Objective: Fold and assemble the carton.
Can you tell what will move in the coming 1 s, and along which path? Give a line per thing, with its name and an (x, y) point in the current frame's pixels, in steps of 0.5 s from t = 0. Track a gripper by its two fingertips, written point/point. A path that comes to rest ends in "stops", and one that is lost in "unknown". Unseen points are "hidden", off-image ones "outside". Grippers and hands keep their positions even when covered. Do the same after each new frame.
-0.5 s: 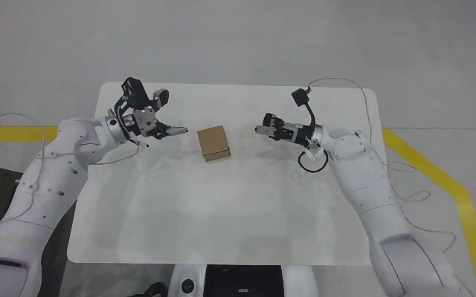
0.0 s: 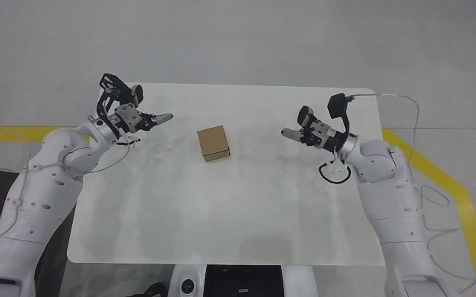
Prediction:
robot's left gripper: (141, 88)/(173, 117) (125, 77)/(161, 104) (122, 74)/(159, 99)
robot's right gripper: (282, 134)/(295, 112) (314, 120)/(339, 98) (326, 107)/(356, 86)

